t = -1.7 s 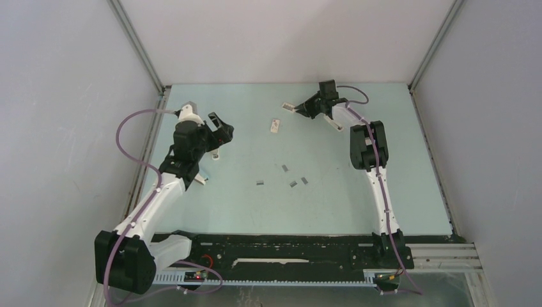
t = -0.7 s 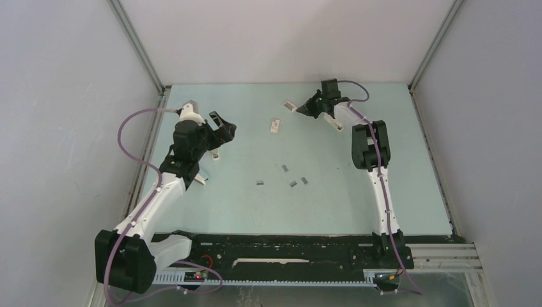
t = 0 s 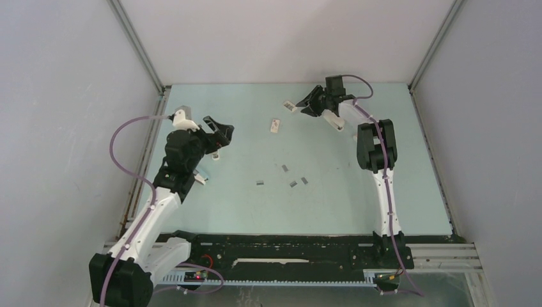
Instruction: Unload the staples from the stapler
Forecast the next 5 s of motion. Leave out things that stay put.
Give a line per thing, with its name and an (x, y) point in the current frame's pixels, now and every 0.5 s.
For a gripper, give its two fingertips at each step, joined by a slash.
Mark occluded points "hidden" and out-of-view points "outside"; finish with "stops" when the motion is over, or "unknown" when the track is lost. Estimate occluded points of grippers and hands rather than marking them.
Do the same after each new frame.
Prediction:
robot's left gripper: (213, 134)/(231, 126) (216, 138)/(234, 130) (214, 137)/(233, 129) (214, 137)/(233, 129) (214, 135)/(233, 127) (215, 136)/(233, 128) (218, 134)/(236, 126) (223, 130)/(241, 123) (259, 94)/(267, 86) (268, 93)/(268, 93) (273, 97)/(273, 97)
robot's right gripper: (298, 106)/(302, 111) (293, 106)/(297, 111) (293, 107)/(296, 112) (295, 108)/(298, 113) (296, 111)/(296, 111) (297, 111)/(297, 111) (302, 114)/(302, 114) (300, 98)/(305, 100) (306, 92)/(310, 92) (308, 96)/(310, 97) (315, 90)/(316, 91)

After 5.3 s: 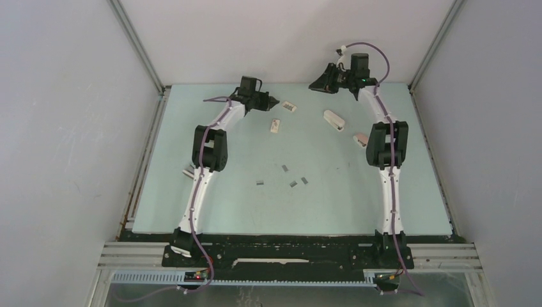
small white staple box tray: (289, 107) (289, 107) (289, 107) (289, 107) (288, 108) (286, 108) hidden (274, 108) (273, 108) (267, 107) (267, 107)
robot's left gripper: (278, 102)/(278, 102) (279, 101)/(279, 101) (269, 92)/(270, 90) (257, 96)/(259, 93) (253, 105)/(255, 102) (250, 108)/(252, 104) (250, 109)/(252, 106) (249, 108)/(252, 105) (248, 111)/(251, 108) stops
robot's right gripper: (309, 88)/(311, 89) (303, 104)/(305, 104) (299, 99)/(299, 99) (300, 95)/(300, 95) (297, 104)/(297, 104) (290, 107)/(290, 107) (281, 111)/(281, 111) (289, 105)/(289, 105) (286, 102)/(286, 102) (274, 109)/(274, 109) (269, 111)/(269, 111)

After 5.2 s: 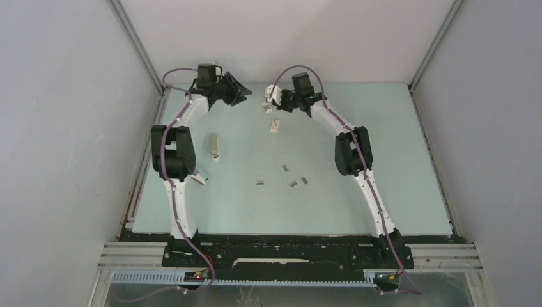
robot's left gripper: (247, 98)/(252, 93) (259, 98)/(263, 92) (255, 98)/(257, 95) (254, 106)/(256, 102) (254, 104)/(255, 101) (245, 108)/(249, 103) (230, 86)/(246, 86) (242, 80)/(255, 93) (255, 87)/(257, 92) (261, 96)/(261, 100) (267, 101)/(267, 107)
robot's right gripper: (276, 104)/(276, 104) (293, 85)/(298, 79) (285, 96)/(289, 96) (285, 93)/(290, 95) (284, 99)/(284, 99) (292, 106)/(294, 106) (303, 101)/(306, 99) (309, 103)/(312, 101) (319, 109)/(320, 108) stops

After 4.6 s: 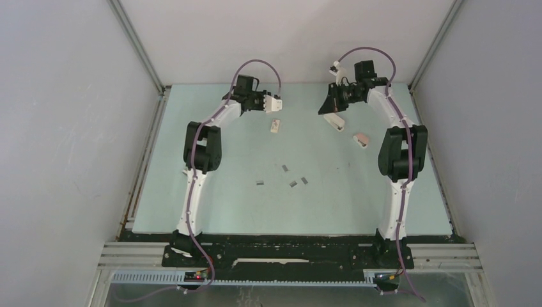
robot's left gripper: (263, 98)/(263, 103) (269, 101)/(267, 108) (270, 105)/(268, 112) (270, 105)/(268, 113) (269, 109)/(268, 116) (268, 112)/(266, 119) (264, 114)/(263, 121) (261, 108)/(260, 116) (252, 89)/(259, 103) (237, 88)/(252, 96) (239, 104)/(252, 104)

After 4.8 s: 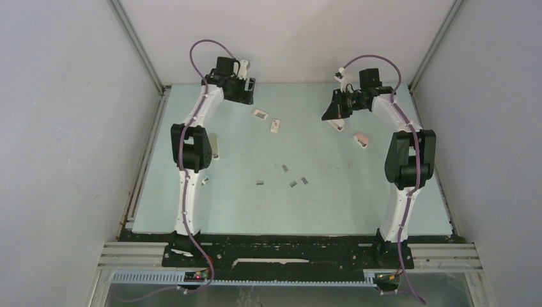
small white staple box tray: (260, 114) (260, 114) (260, 114) (260, 114) (260, 114) (260, 114) (260, 113) (259, 113) (256, 121) (253, 136) (255, 149)
robot's left gripper: (236, 99)/(252, 102) (241, 113)/(251, 111) (244, 113)/(254, 109) (246, 113)/(254, 110) (248, 113)/(254, 112) (251, 114)/(254, 113) (253, 113)/(254, 113) (253, 113)/(253, 113) (249, 117)/(249, 117) (245, 129)/(245, 129) (249, 149)/(249, 149)
robot's right gripper: (322, 119)/(322, 119) (321, 119)/(321, 119) (322, 119)/(322, 119) (323, 119)/(323, 119) (322, 119)/(322, 119) (321, 119)/(321, 119) (322, 119)/(322, 119) (322, 119)/(322, 119) (322, 120)/(322, 120) (320, 125)/(320, 125) (316, 132)/(317, 132)

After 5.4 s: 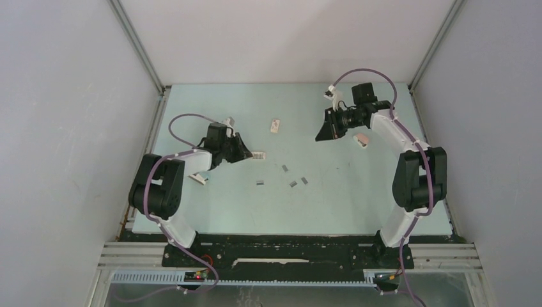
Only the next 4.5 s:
robot's left gripper: (248, 156)/(252, 155) (236, 148)/(250, 145) (229, 156)/(245, 149) (219, 152)/(242, 156) (227, 157)/(248, 161) (222, 144)/(244, 146) (213, 139)/(235, 136) (215, 120)/(237, 114) (230, 105)/(251, 107) (235, 104)/(255, 110)
robot's right gripper: (315, 139)/(316, 139) (310, 143)/(311, 142) (304, 154)/(305, 152) (304, 160)/(305, 158) (302, 160)/(303, 158) (302, 143)/(303, 140) (305, 128)/(308, 124) (307, 116)/(310, 112) (314, 112)/(317, 108) (317, 111)/(320, 108)

